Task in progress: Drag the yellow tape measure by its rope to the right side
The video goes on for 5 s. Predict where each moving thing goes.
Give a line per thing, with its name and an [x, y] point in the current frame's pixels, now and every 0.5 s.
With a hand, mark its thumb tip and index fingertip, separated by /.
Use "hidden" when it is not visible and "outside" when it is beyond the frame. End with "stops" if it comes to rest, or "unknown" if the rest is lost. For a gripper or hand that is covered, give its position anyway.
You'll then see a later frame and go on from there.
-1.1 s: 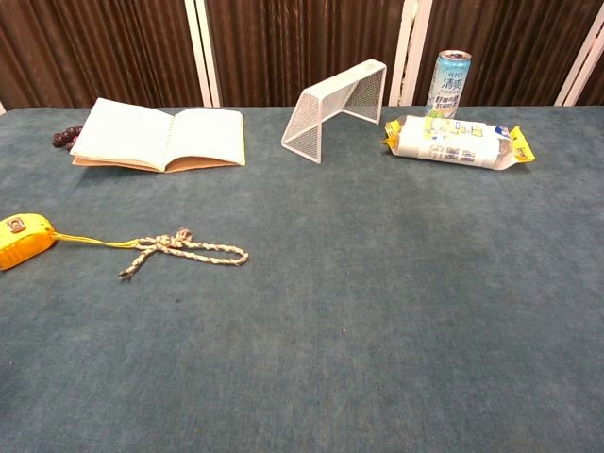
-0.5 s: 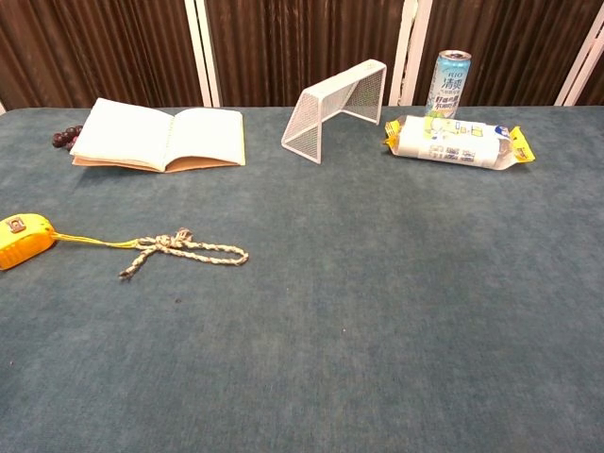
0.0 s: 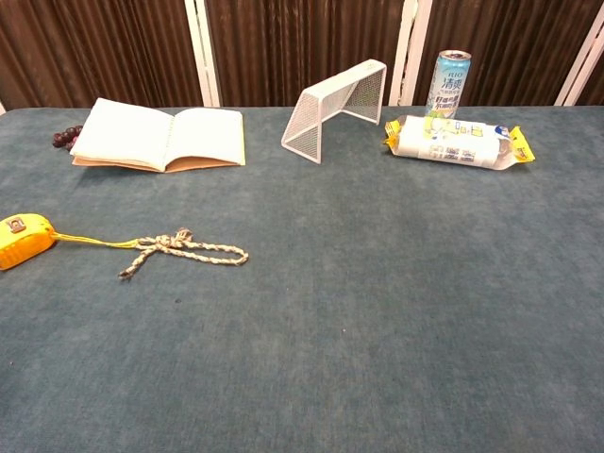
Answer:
yellow tape measure: [21, 240] [21, 240] [21, 240] [21, 240] [21, 240] [21, 240] [21, 240] [21, 240] [22, 240] [31, 240] [86, 241]
knotted braided rope: [180, 250] [180, 250] [180, 250] [180, 250] [180, 250] [180, 250] [180, 250] [180, 250] [182, 250] [193, 245] [251, 217]
right robot hand: outside [569, 212]/[548, 194] [409, 232]/[392, 216] [327, 250]/[316, 237] [290, 258]/[282, 245] [257, 265]/[250, 253] [245, 266]/[240, 254] [242, 274]/[236, 260] [246, 270]/[241, 258] [260, 252]/[259, 245] [318, 213]/[319, 205]

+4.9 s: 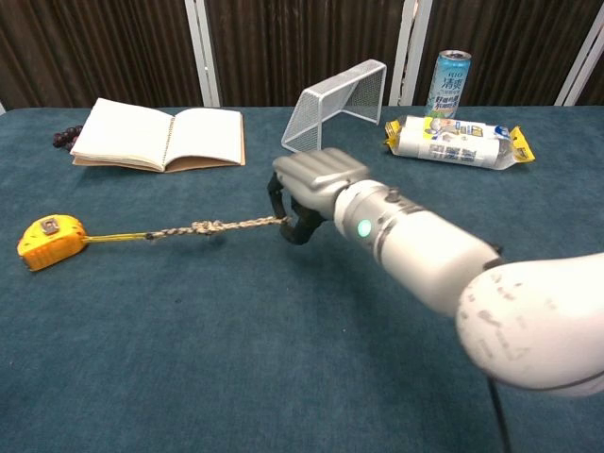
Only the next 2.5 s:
yellow tape measure: [52, 242] [221, 240] [399, 247] [513, 256] [532, 258] [532, 258]
knotted braided rope: [216, 226] [391, 179] [555, 195] hidden hidden hidden
right robot hand: [282, 227]/[283, 220] [461, 154]/[463, 145] outside outside outside outside

